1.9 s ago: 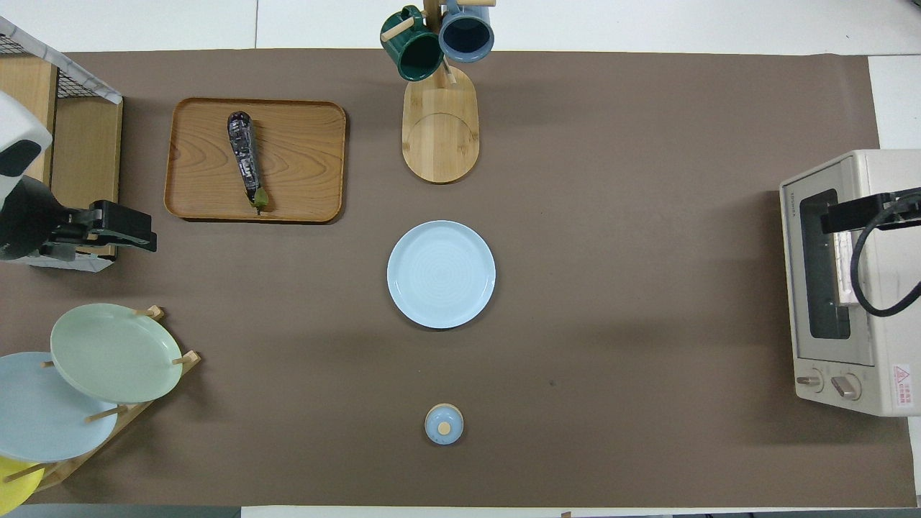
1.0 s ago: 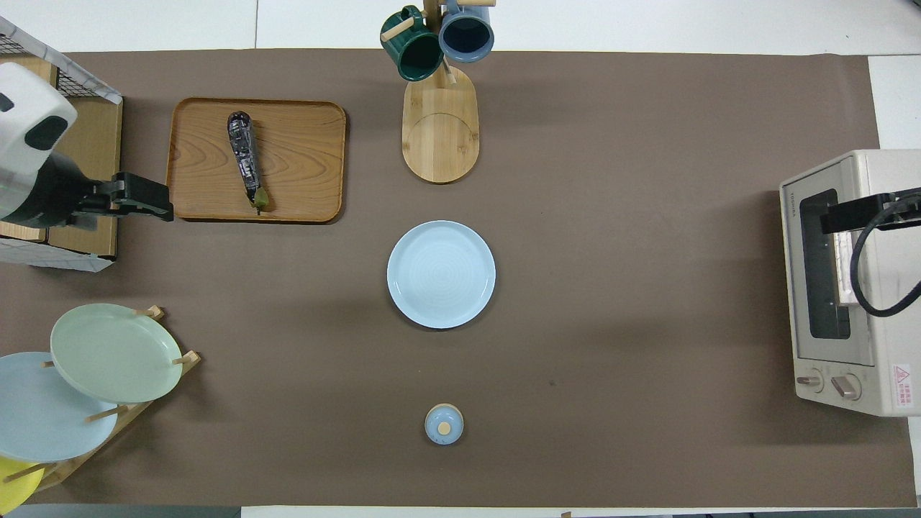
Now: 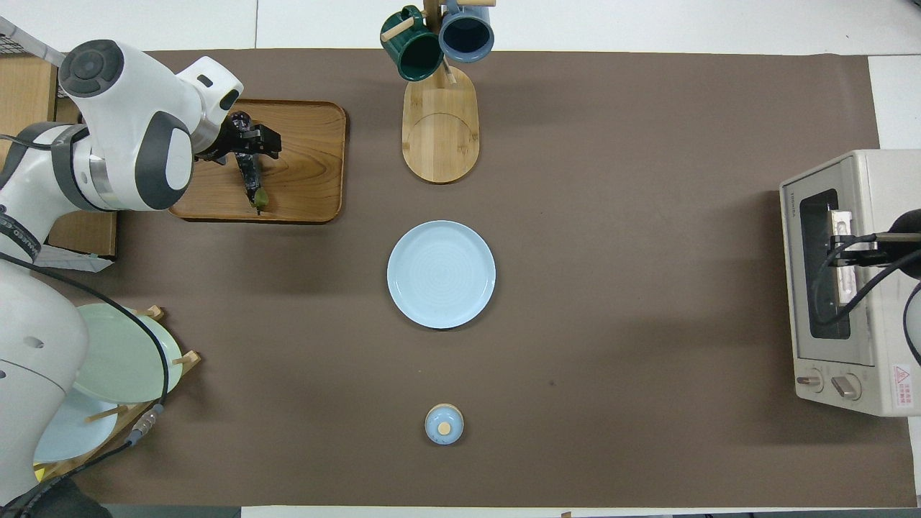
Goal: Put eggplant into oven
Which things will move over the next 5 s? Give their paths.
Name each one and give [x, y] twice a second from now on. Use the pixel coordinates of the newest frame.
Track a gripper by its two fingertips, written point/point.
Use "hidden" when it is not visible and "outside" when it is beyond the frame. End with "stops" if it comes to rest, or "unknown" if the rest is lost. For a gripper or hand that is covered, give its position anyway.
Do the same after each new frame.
dark purple eggplant: [247, 161] [248, 161] [252, 160] [277, 176] [351, 230] [421, 287] [435, 297] stops
oven door with glass window: [826, 262] [826, 262] [826, 262] [815, 263] [793, 264] [763, 267] [750, 269] stops
robot's left gripper: [270, 151]/[222, 157] [270, 157]/[229, 162] [258, 155]/[243, 156] [264, 164]/[247, 167] [393, 248]/[376, 251] [437, 289]/[422, 292] [444, 290]/[420, 296] [354, 226]/[297, 237] [218, 198]/[155, 209] [161, 244]/[86, 254] [171, 258]/[98, 267]
robot's right gripper: [832, 256]/[832, 256] [843, 262]/[842, 262] [838, 270]/[838, 270] [822, 271]/[821, 271] [755, 273]/[755, 272] [715, 269]/[714, 269] [692, 272]/[691, 272] [655, 269]/[655, 269] [494, 272]/[492, 272] [385, 281]/[372, 283] [403, 290]/[389, 294]

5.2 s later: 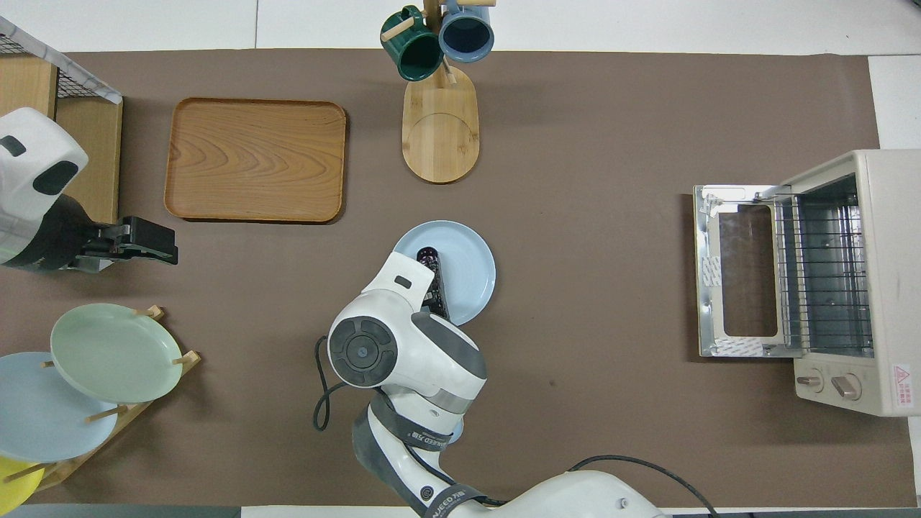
dark purple eggplant: [435, 296] [439, 296] [512, 287] [639, 275] hidden hidden hidden hidden [832, 269] stops
light blue plate: [440, 273] [445, 274] [517, 276] [642, 265] hidden [820, 274] [827, 271] [832, 273] [837, 275] stops
robot's left gripper: [167, 253]/[94, 261] [148, 261]/[69, 268] [156, 259]/[80, 266] [154, 258]/[77, 265] [152, 252]/[75, 259] [150, 251]/[72, 258] stops
robot's right gripper: [403, 296]/[390, 300] [401, 301]/[398, 302] [451, 282]/[449, 282] [614, 272]/[612, 272] [748, 272]/[746, 272] [772, 271]/[770, 271] [773, 275]/[763, 275] [732, 257]/[724, 258] [652, 257]/[651, 257] [670, 265]/[669, 265] [689, 266]/[688, 266]

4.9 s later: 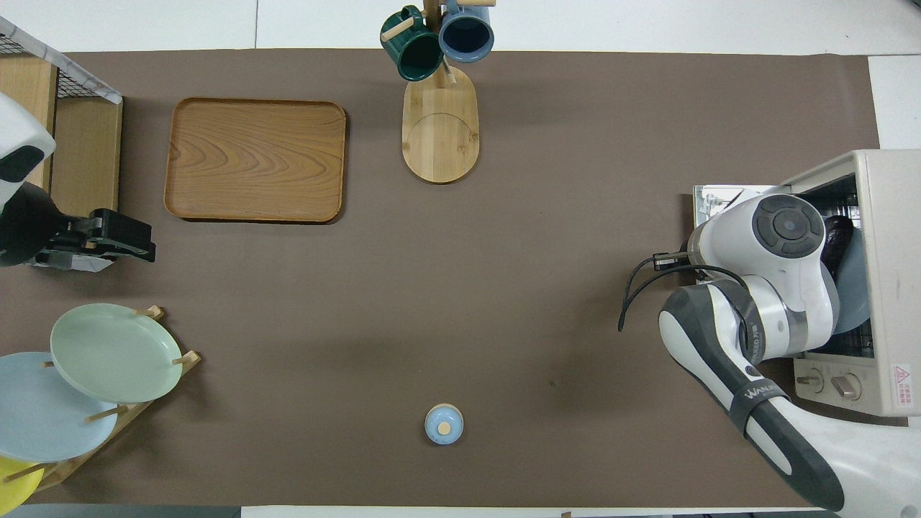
oven door with glass window: [745, 270] [754, 269] [788, 264] [817, 262] [824, 262] stops
robot's right gripper: [688, 266]/[687, 266] [716, 255]/[715, 255] [787, 248]/[787, 248] [825, 251]/[825, 251] [829, 244]/[810, 250] [881, 230]/[805, 245] [891, 228]/[811, 236] [882, 226]/[805, 233] [888, 215]/[810, 221] stops

